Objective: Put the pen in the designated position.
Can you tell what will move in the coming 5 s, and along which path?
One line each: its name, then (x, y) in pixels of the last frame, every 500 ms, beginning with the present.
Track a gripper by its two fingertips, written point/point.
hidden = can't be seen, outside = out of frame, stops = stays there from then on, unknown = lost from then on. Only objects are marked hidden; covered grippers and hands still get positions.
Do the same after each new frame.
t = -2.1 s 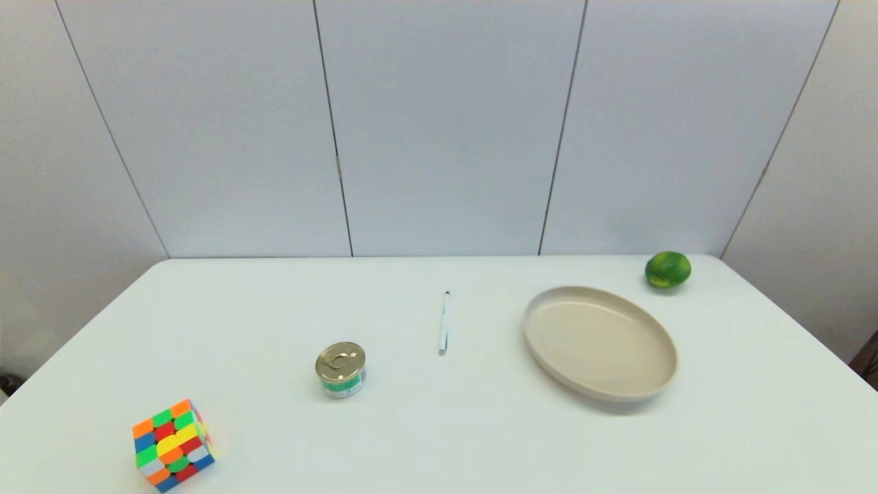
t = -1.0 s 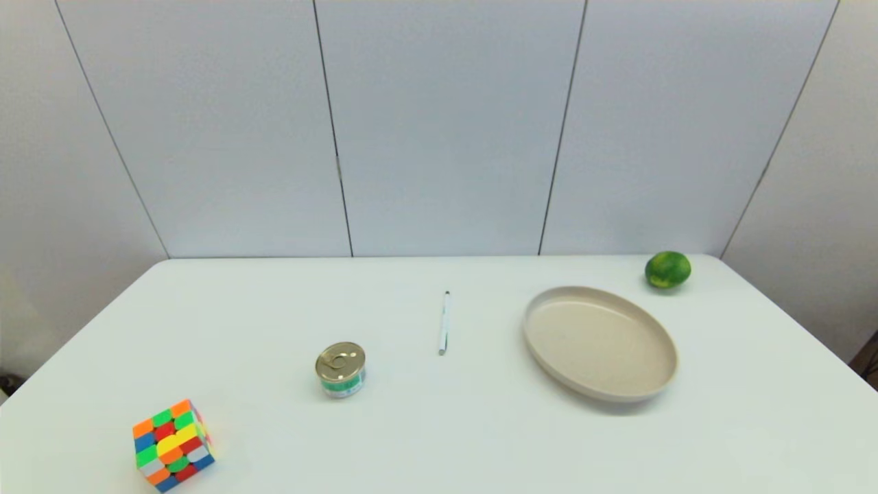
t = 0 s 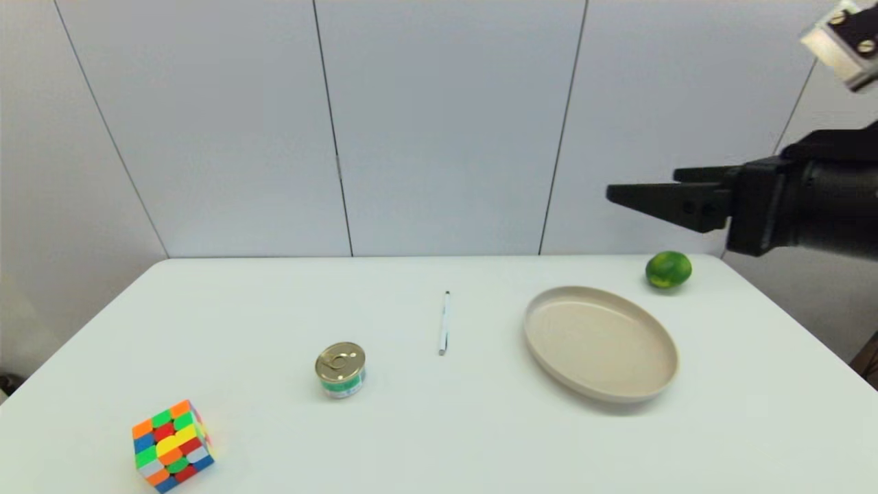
black robot gripper: (608, 192)/(674, 174) (463, 257)/(527, 231) (413, 296)/(462, 279) (416, 299)/(466, 291) (416, 317)/(468, 312) (416, 322)/(468, 318) (419, 319)/(471, 315) (421, 323)/(472, 321) stops

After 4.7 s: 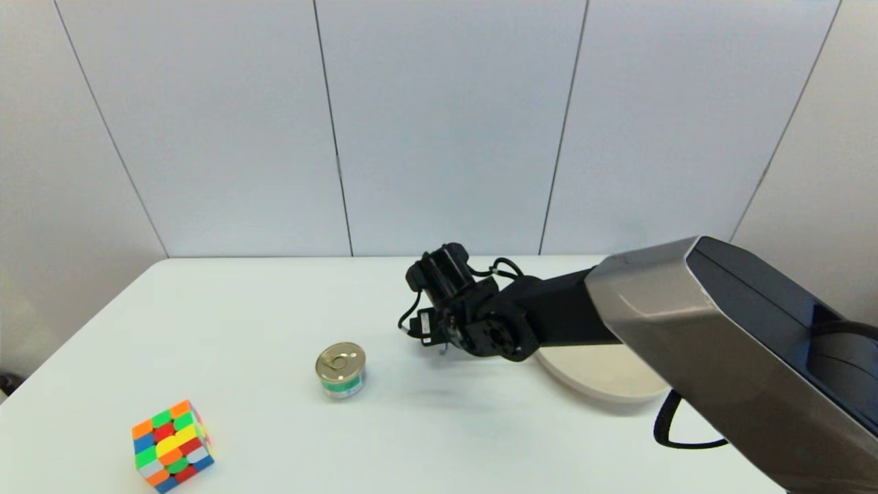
white pen: (444, 322) (444, 322) (444, 322) (444, 322) (444, 322) (444, 322) (449, 317) (456, 308) (482, 276) (521, 232) (638, 241)
black robot gripper: (424, 324)/(473, 321) (421, 327)/(471, 324) (418, 329)/(468, 326) (418, 329)/(466, 327) (430, 328)/(454, 327) (438, 328)/(448, 327) (444, 322)/(452, 320) (452, 312)/(460, 311) (478, 280)/(486, 278) (517, 235)/(526, 232) (630, 240)/(639, 236)

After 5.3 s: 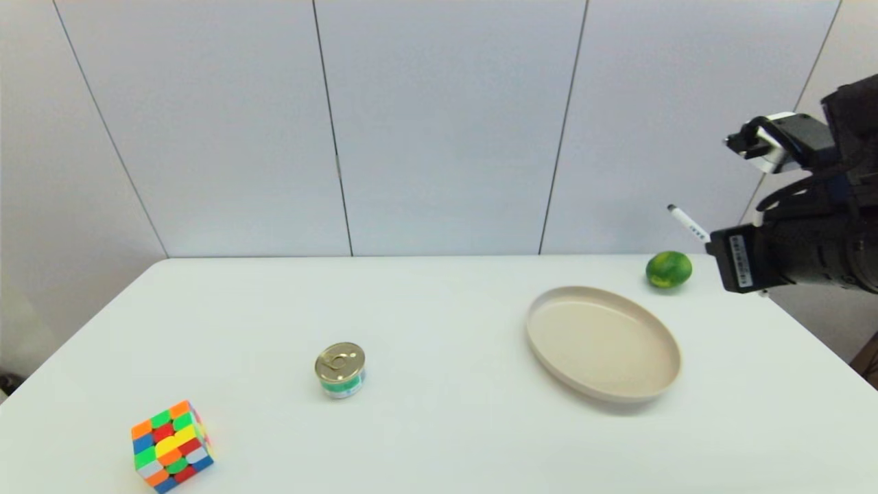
white pen: (718, 250) (831, 307) (856, 370) (810, 356) (759, 321) (751, 323) (733, 323) (720, 328) (716, 338) stops
black robot gripper: (707, 247)/(715, 242) (816, 304)/(826, 296) (844, 369)/(853, 362) (798, 352)/(807, 345) (750, 319)/(758, 313) (743, 321)/(751, 317) (725, 321)/(734, 317) (712, 326)/(720, 322) (708, 336)/(716, 331) (704, 338)/(720, 334) (698, 327)/(731, 322)

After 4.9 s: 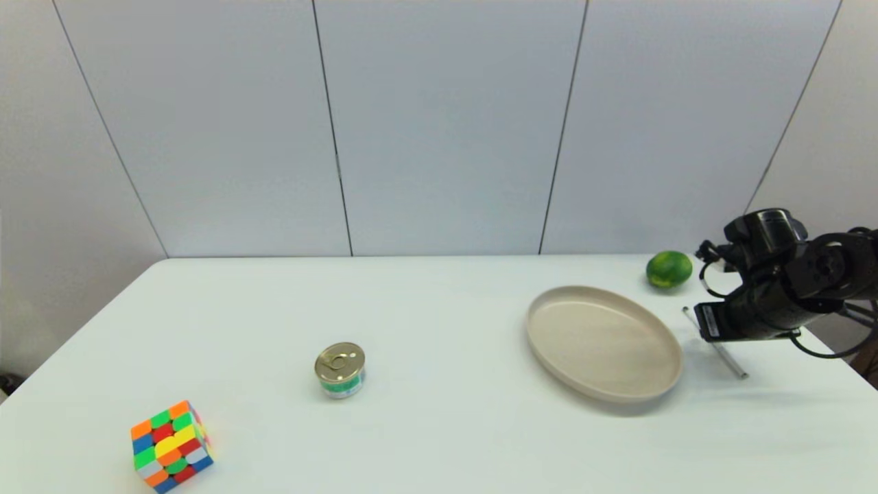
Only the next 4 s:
black robot gripper: (696, 329)/(728, 325) (703, 320)/(736, 315) (710, 310)/(745, 305) outside outside outside outside outside outside

